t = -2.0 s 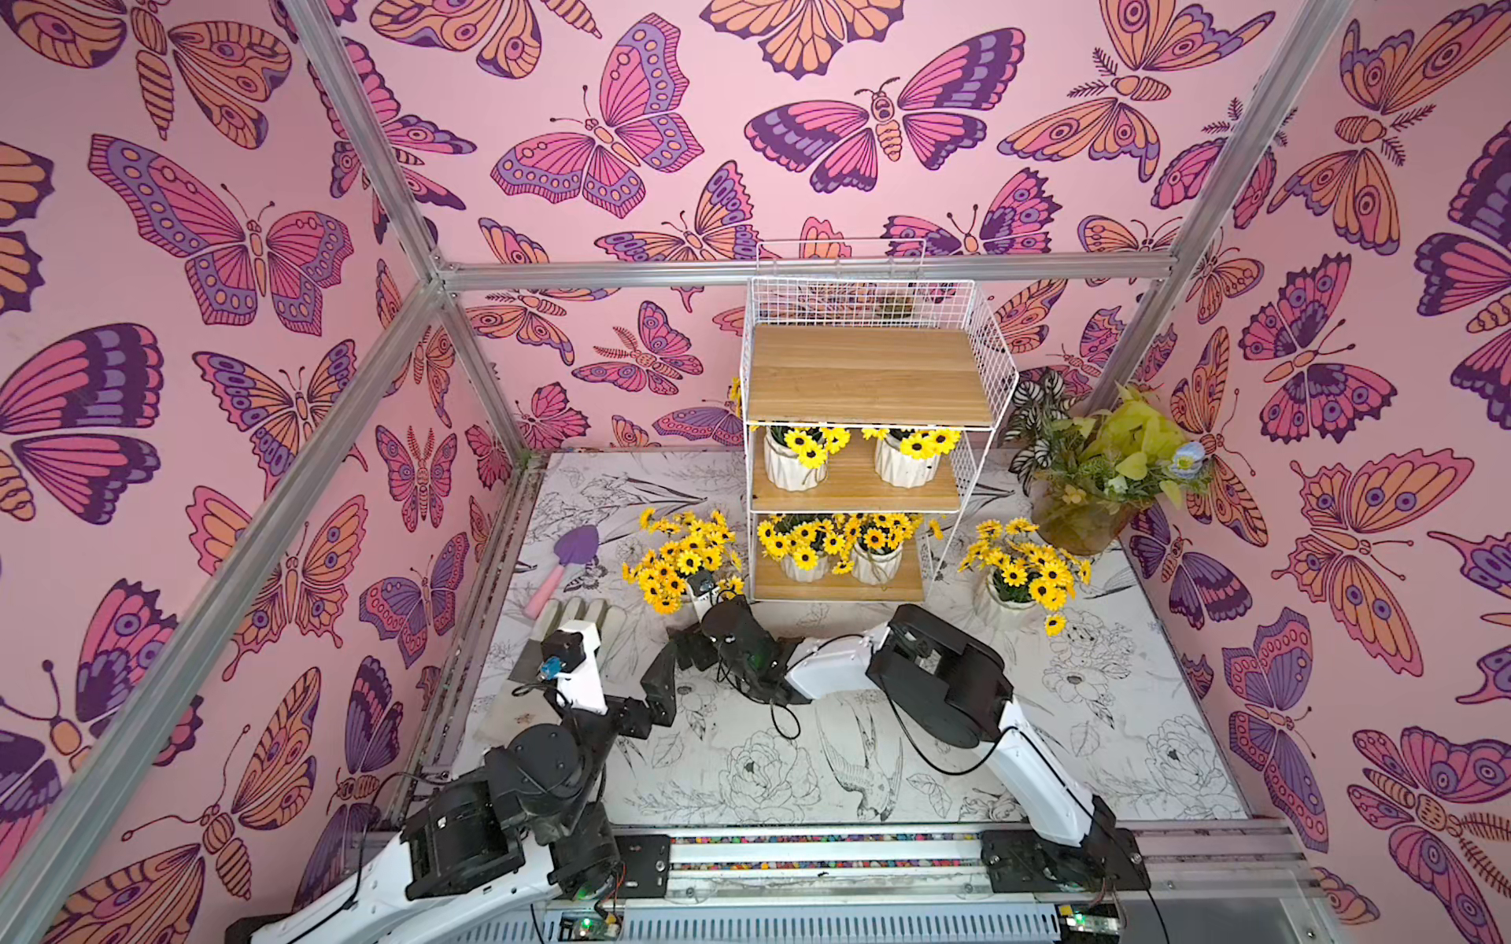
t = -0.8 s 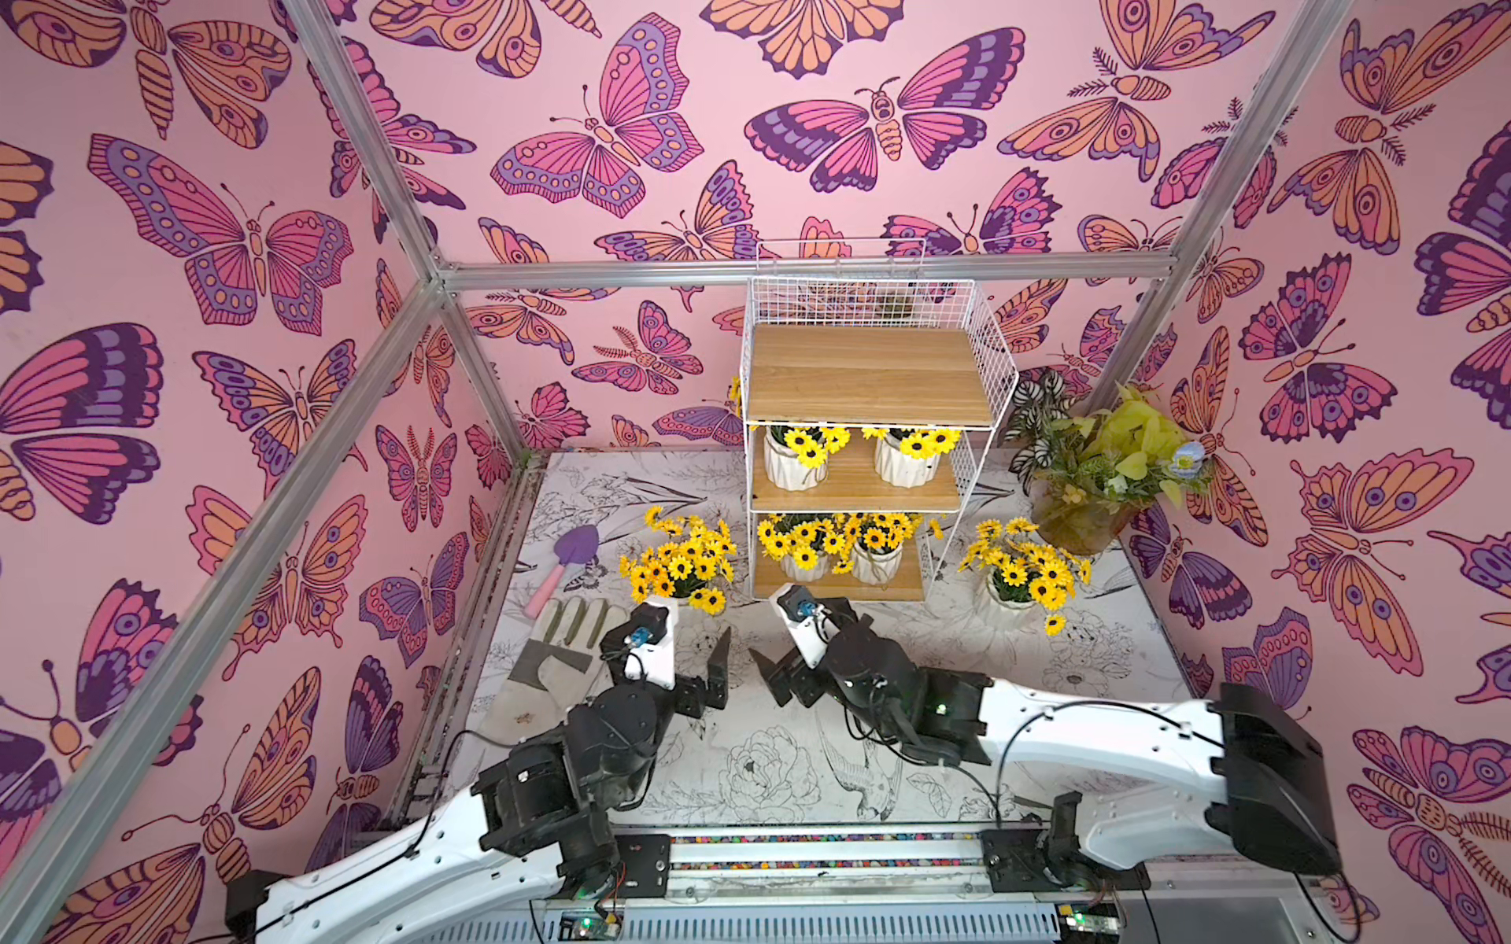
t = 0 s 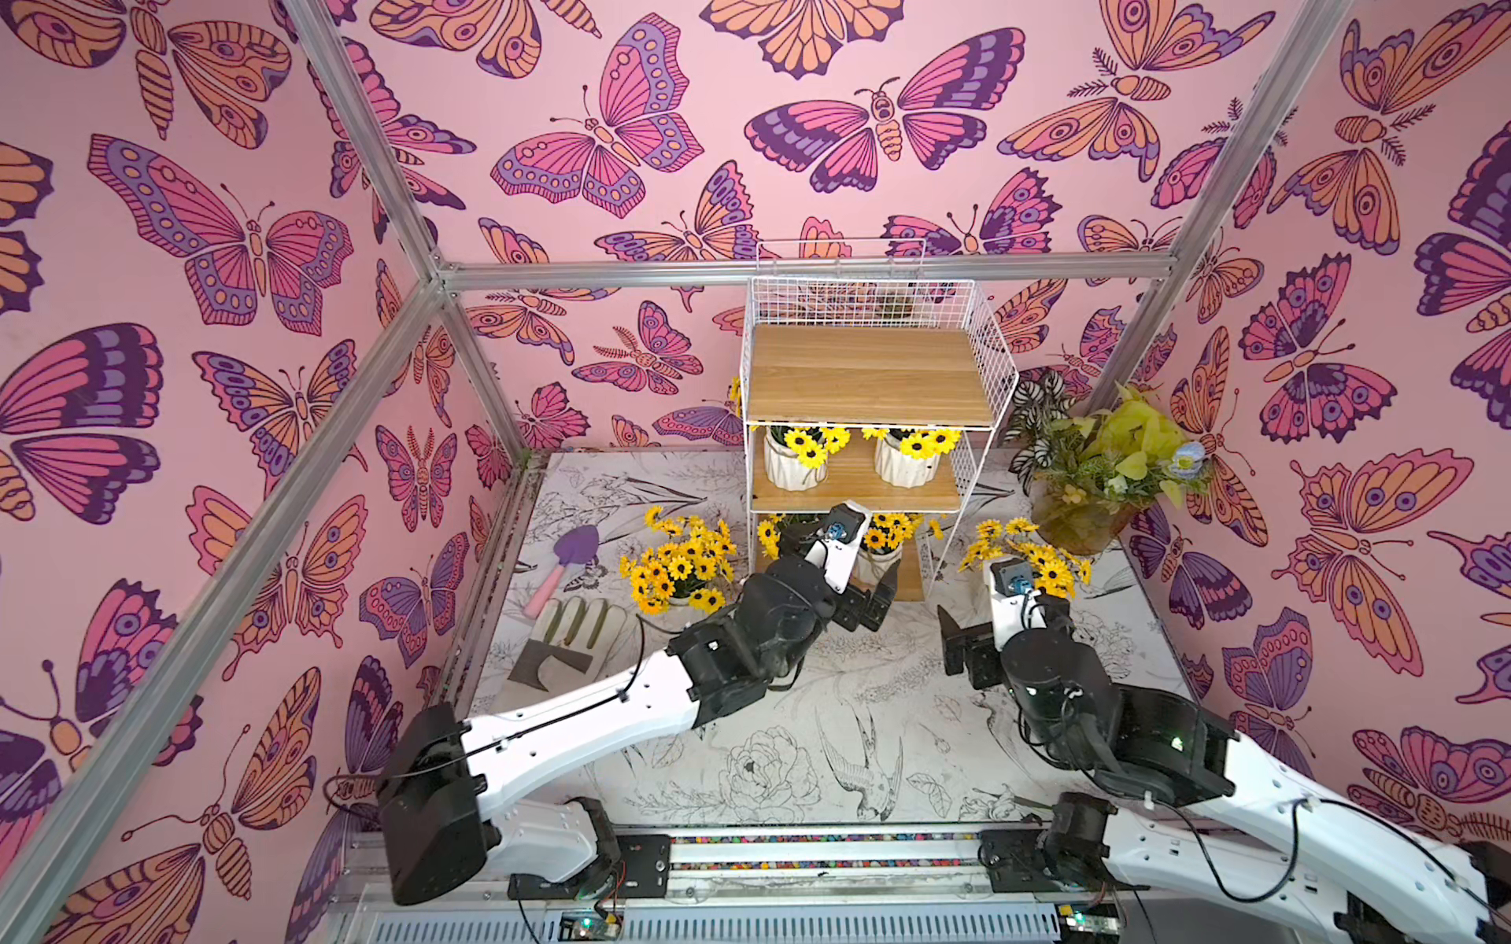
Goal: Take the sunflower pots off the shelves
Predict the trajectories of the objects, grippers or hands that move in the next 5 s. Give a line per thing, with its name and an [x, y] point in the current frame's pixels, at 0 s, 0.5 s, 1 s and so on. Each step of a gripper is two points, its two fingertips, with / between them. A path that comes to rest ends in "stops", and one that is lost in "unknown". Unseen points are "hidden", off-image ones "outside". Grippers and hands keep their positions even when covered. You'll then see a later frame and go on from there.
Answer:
robot's left gripper: [829, 522]/[895, 560] [860, 513]/[917, 549] [882, 480]/[940, 517] [894, 456]/[950, 490] [894, 436]/[954, 463] [891, 424]/[952, 443] [889, 416]/[951, 432] [891, 420]/[940, 433] [850, 426]/[898, 438] [862, 420]/[921, 439] [874, 412]/[932, 428]
robot's right gripper: [939, 609]/[1013, 591] [958, 606]/[1032, 593] [957, 608]/[1029, 597] [955, 610]/[1026, 601] [955, 615]/[1025, 607] [957, 619]/[1027, 612] [954, 624]/[1024, 618] stops

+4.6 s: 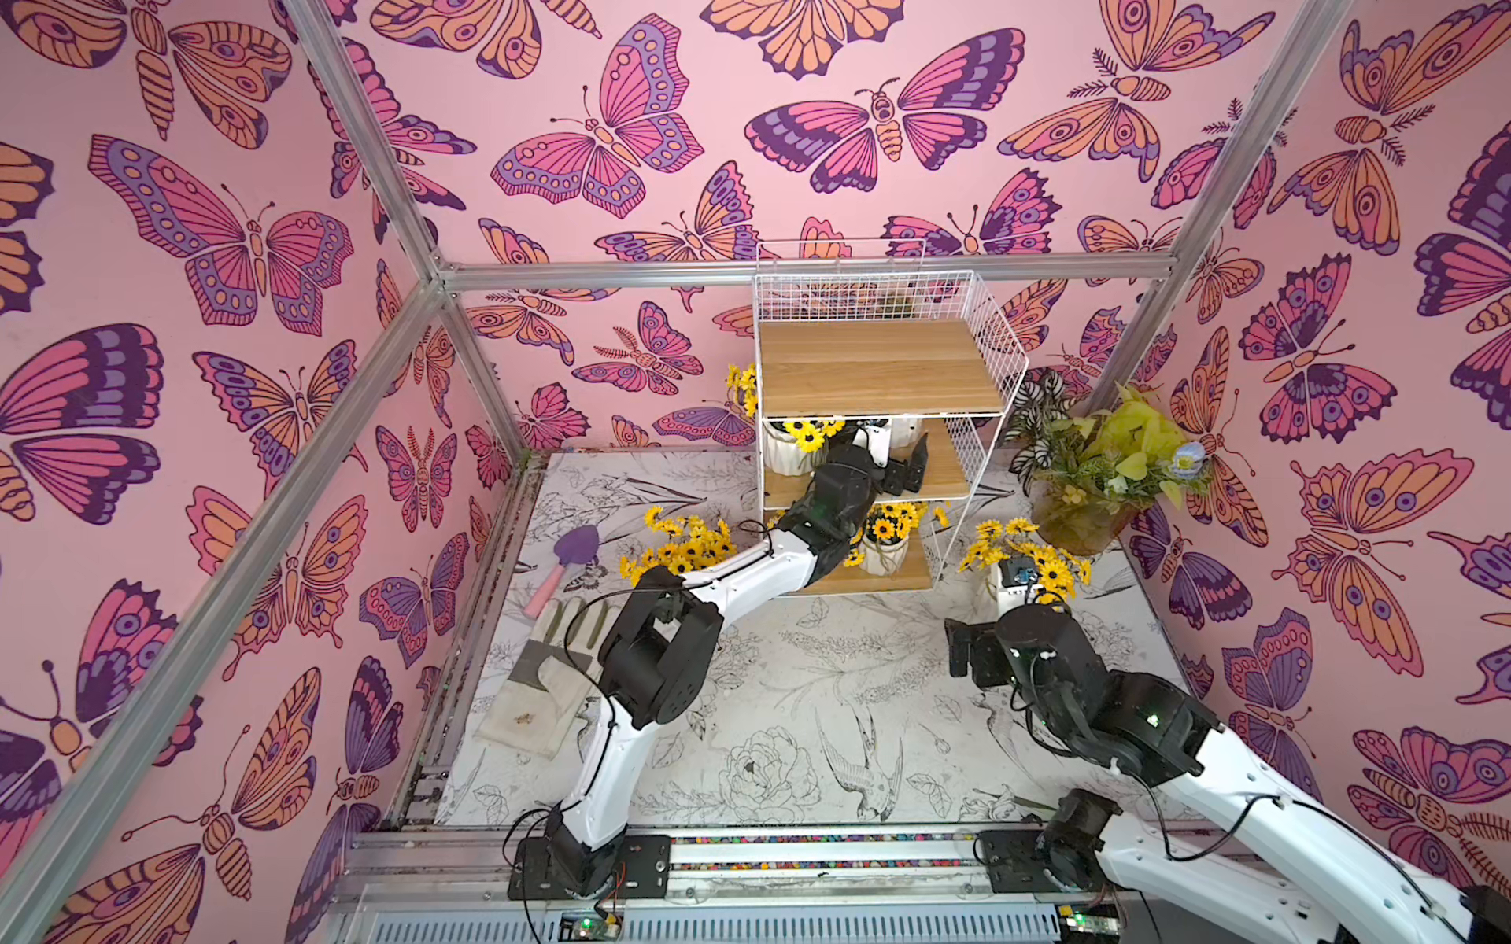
sunflowers in white pot: [902, 425] [903, 423] [904, 421] [903, 424] [901, 435] [899, 446] [906, 448] [913, 449] [919, 452] [920, 461] [917, 472]
robot's left gripper: [866, 419]/[924, 437] [875, 409]/[934, 425] [882, 403]/[940, 418] [891, 406]/[940, 421] [886, 422]/[934, 441] [876, 445]/[923, 466] [881, 445]/[937, 473] [895, 435]/[951, 458] [889, 436]/[944, 457] [883, 451]/[937, 477] [880, 462]/[931, 495]
robot's right gripper: [947, 623]/[1015, 617] [944, 625]/[1013, 619] [942, 627]/[1010, 621] [940, 628]/[1008, 621] [941, 625]/[1009, 617] [944, 609]/[1015, 603] [948, 605]/[1018, 600] [947, 607]/[1017, 602] [942, 603]/[1011, 598] [946, 569]/[1015, 568] [947, 543]/[1014, 545]

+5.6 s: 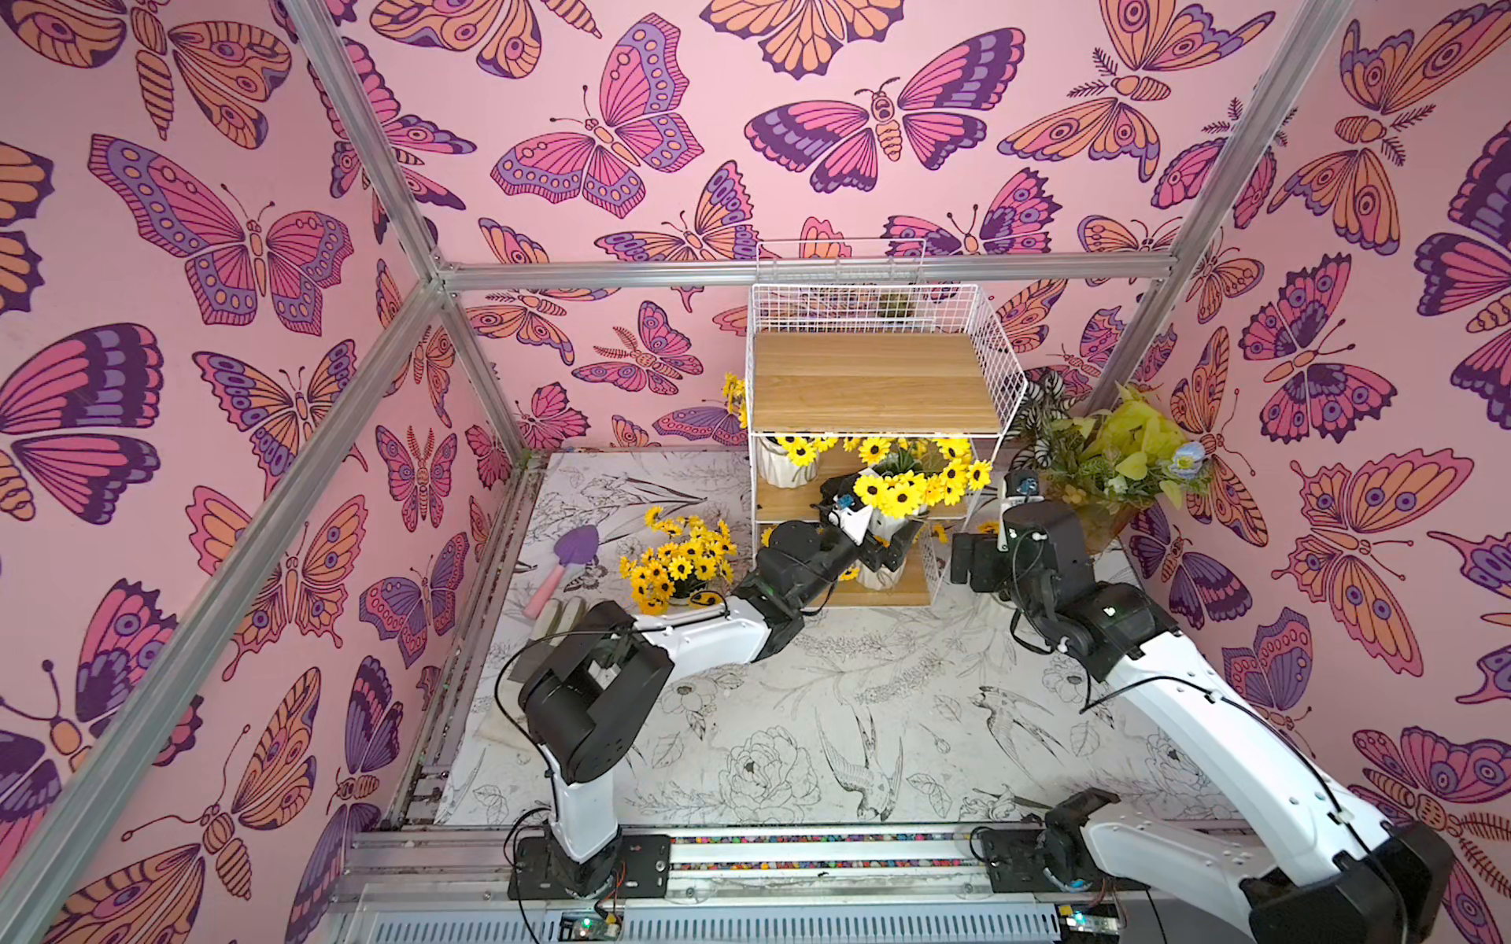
sunflowers in white pot: [909, 491] [913, 522] [938, 613] [963, 643] [991, 645] [1020, 642] [1039, 644] [1025, 666] [1027, 654] [1008, 661] [999, 666]
robot's left gripper: [877, 476]/[926, 515] [877, 506]/[921, 553] [890, 612]/[923, 662] [922, 646]/[949, 695] [963, 641]/[987, 689] [1003, 640]/[1023, 689] [1026, 640]/[1042, 691] [1006, 652]/[1024, 707] [1019, 632]/[1038, 684] [991, 646]/[1009, 701] [973, 649]/[991, 705]
robot's right gripper: [958, 539]/[1026, 539] [989, 540]/[1063, 540] [1023, 544]/[1104, 547] [1052, 548]/[1139, 553] [1059, 558]/[1148, 564] [1059, 563]/[1148, 569] [1060, 567]/[1149, 573] [1047, 573]/[1133, 577] [1033, 572]/[1115, 574] [1021, 572]/[1101, 572] [1004, 570]/[1080, 568]

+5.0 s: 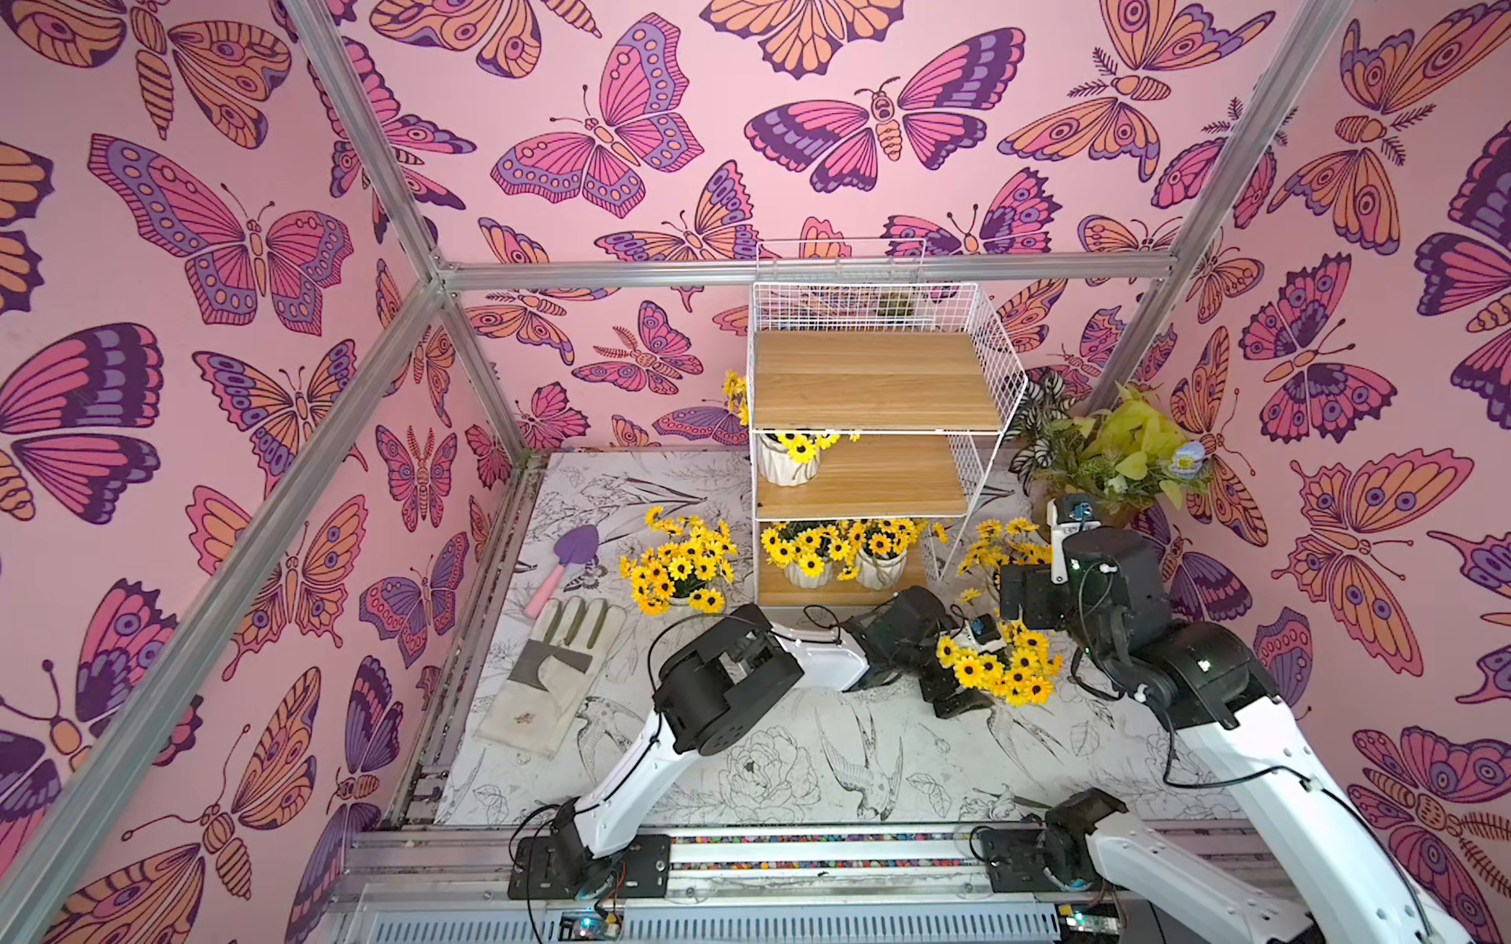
sunflowers in white pot: [999, 666] [979, 668] [955, 667] [941, 668] [965, 665] [988, 656] stops
robot's left gripper: [973, 649]/[991, 705] [950, 657]/[968, 714] [931, 657]/[950, 713] [907, 652]/[929, 702] [976, 638]/[994, 699] [952, 644]/[970, 702] [926, 631]/[951, 689] [877, 624]/[916, 683] [789, 598]/[845, 650] [735, 580]/[798, 621] [728, 569]/[792, 606]
robot's right gripper: [1004, 570]/[1080, 568] [992, 564]/[1067, 561] [989, 564]/[1062, 560] [982, 569]/[1054, 564] [978, 566]/[1050, 563] [983, 560]/[1056, 559] [971, 561]/[1041, 559] [898, 544]/[961, 528] [837, 531]/[894, 509] [800, 507]/[853, 481] [773, 480]/[825, 455]

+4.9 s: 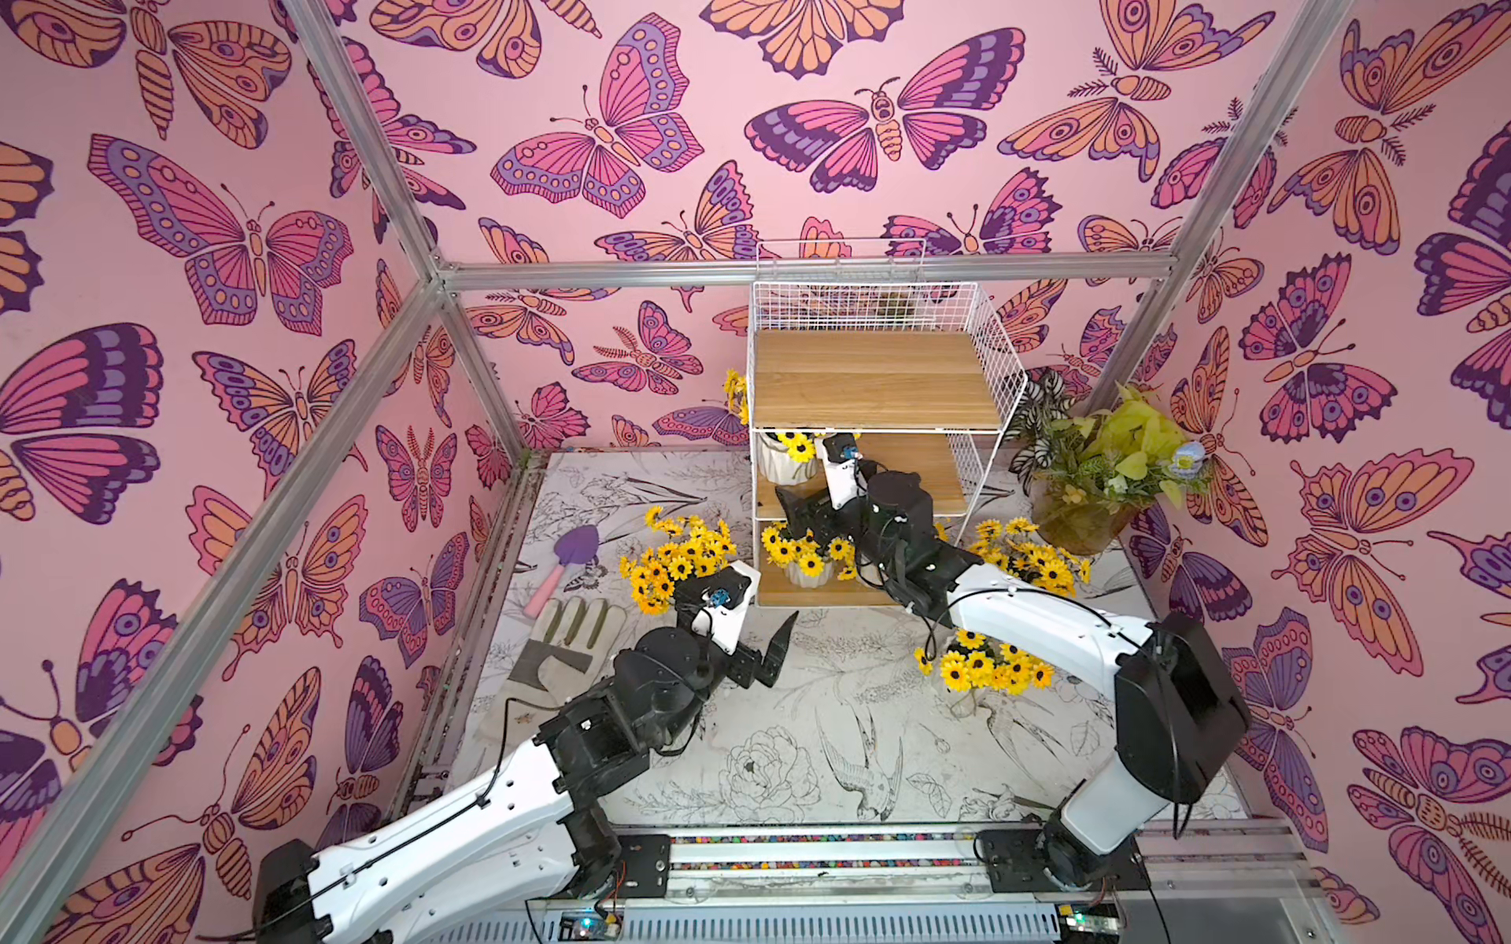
sunflowers in white pot: [789, 437] [782, 434] [776, 428] [776, 431] [778, 440] [782, 449] [787, 450] [800, 460] [807, 473] [800, 470] [790, 461]
robot's left gripper: [729, 571]/[793, 610] [721, 566]/[786, 601] [717, 569]/[782, 602] [716, 573]/[781, 605] [712, 570]/[777, 599] [708, 558]/[773, 582] [727, 534]/[788, 551] [728, 519]/[789, 532] [702, 514]/[767, 526] [687, 530]/[754, 542] [688, 532]/[754, 545]
robot's right gripper: [779, 486]/[831, 461] [762, 463]/[815, 440] [752, 445]/[805, 424] [751, 437]/[802, 418] [756, 458]/[805, 434] [762, 475]/[809, 448] [764, 471]/[815, 447] [774, 478]/[825, 452] [782, 501]/[831, 471] [770, 491]/[820, 463] [759, 480]/[811, 451]

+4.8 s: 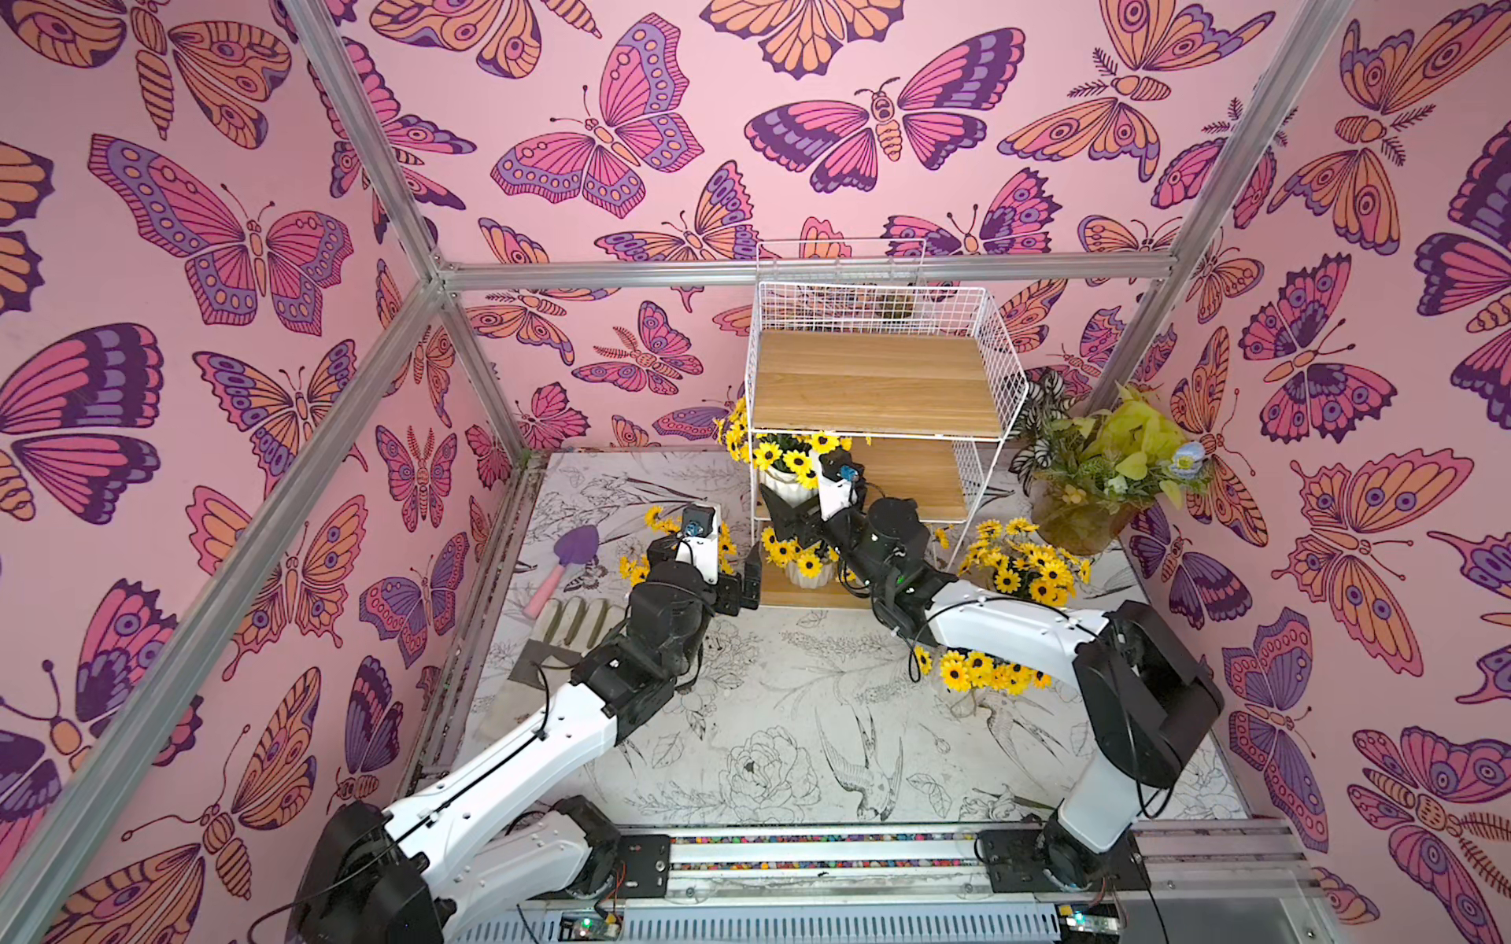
sunflowers in white pot: [789, 460] [792, 464] [805, 480] [782, 538] [734, 586] [687, 616] [674, 619] stops
robot's left gripper: [688, 531]/[754, 543] [687, 533]/[753, 546] [677, 532]/[746, 543] [635, 527]/[709, 531] [582, 545]/[662, 542] [582, 557]/[661, 554] [580, 564]/[658, 560] [589, 570]/[666, 568] [590, 573]/[667, 572] [599, 576]/[674, 575] [647, 564]/[717, 570]
robot's right gripper: [763, 484]/[816, 455] [759, 480]/[809, 452] [774, 505]/[822, 472] [760, 580]/[802, 536] [711, 651]/[746, 604] [662, 659]/[697, 617] [640, 660]/[674, 620] [643, 670]/[679, 629] [648, 676]/[686, 634] [677, 698]/[716, 654] [747, 712]/[789, 665]

